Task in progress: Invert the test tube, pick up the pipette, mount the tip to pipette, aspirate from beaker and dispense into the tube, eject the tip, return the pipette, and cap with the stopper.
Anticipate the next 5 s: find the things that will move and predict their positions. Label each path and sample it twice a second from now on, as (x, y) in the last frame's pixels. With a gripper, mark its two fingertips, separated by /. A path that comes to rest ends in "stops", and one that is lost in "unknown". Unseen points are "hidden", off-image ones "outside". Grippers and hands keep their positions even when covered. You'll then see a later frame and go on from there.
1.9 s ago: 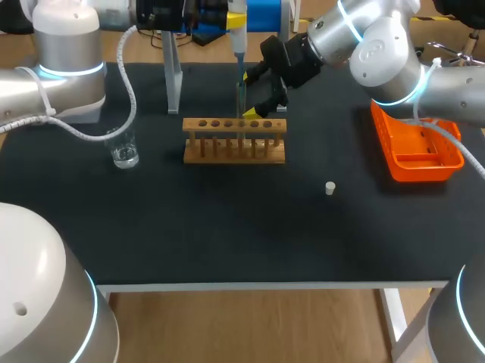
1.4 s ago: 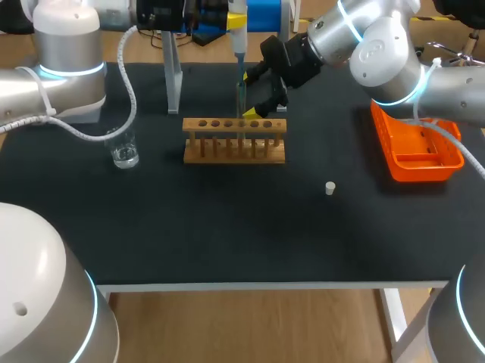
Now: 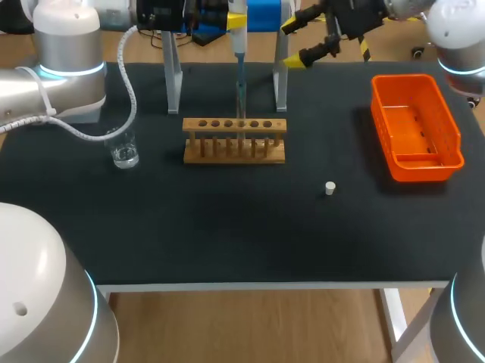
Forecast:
robot's right gripper: (282, 64)/(280, 35) (283, 45)/(282, 15) (286, 1)/outside outside outside outside outside outside outside outside outside

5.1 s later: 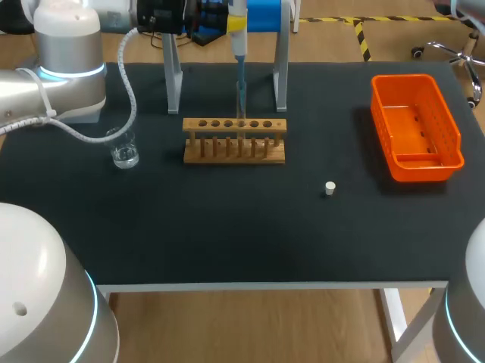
robot's right gripper: outside outside outside outside (292, 51)/(290, 19) (292, 65)/(291, 32) (294, 92)/(293, 61) (295, 123)/(292, 92) (274, 121)/(271, 92) (258, 119)/(256, 91) (250, 123)/(251, 95)

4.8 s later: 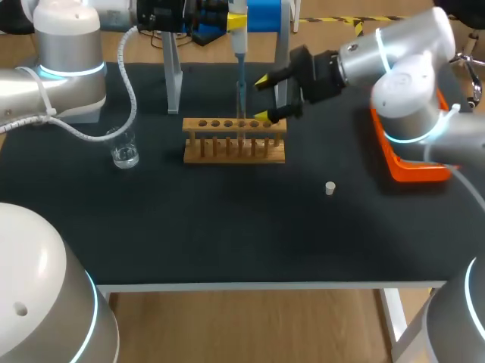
robot's right gripper: (253, 119)/(253, 91) (248, 124)/(249, 96) (245, 124)/(247, 95) (245, 124)/(247, 96) (245, 124)/(247, 96) (244, 124)/(247, 96) (244, 125)/(246, 96) (240, 125)/(241, 97) stops

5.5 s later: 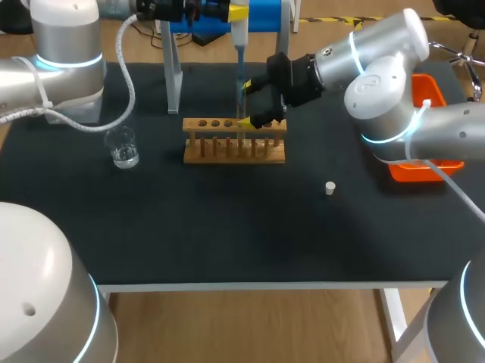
white and blue pipette: (240, 28) (240, 20) (241, 12) (242, 7) (242, 4) (232, 15) (223, 46) (224, 74) (228, 95) (229, 99) (229, 101)
robot's left gripper: (249, 1)/(249, 8) outside/(249, 0) outside outside outside outside (231, 20)/(231, 29) (235, 51)/(236, 61) (237, 70)/(238, 79) (236, 73)/(238, 83) (238, 77)/(240, 86)

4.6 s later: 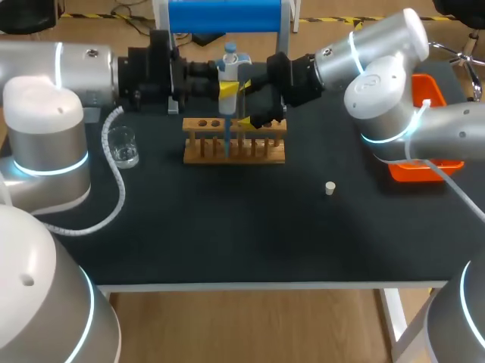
robot's right gripper: (237, 124)/(238, 96) (237, 124)/(238, 96) (248, 111)/(249, 82) (265, 100)/(265, 70) (274, 99)/(274, 69) (275, 113)/(271, 82) (274, 120)/(271, 87) (251, 118)/(250, 86) (231, 118)/(231, 87) (218, 112)/(219, 82) (213, 113)/(215, 85)

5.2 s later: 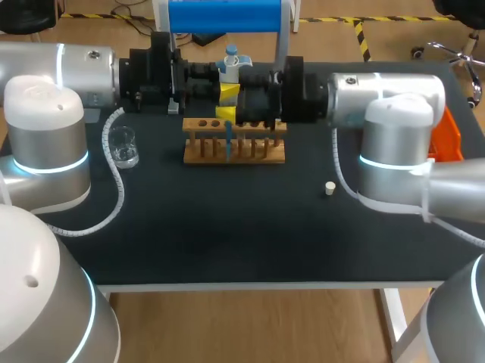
white and blue pipette: (230, 101) (230, 101) (252, 91) (311, 66) (368, 65) (425, 64) (445, 71) (450, 79) stops
robot's left gripper: (238, 76)/(239, 86) (238, 76)/(240, 85) (237, 66)/(241, 96) (236, 64)/(242, 98) (236, 64)/(242, 98) (236, 64)/(242, 98) (236, 64)/(242, 98) (236, 64)/(242, 98) (236, 64)/(242, 98) (240, 66)/(245, 98) (300, 16)/(306, 46)
robot's right gripper: (213, 110)/(215, 85) (215, 103)/(216, 94) (232, 97)/(233, 89) (298, 72)/(296, 65) (374, 63)/(370, 56) (419, 67)/(415, 60) (443, 78)/(438, 70) (443, 83)/(438, 76) stops

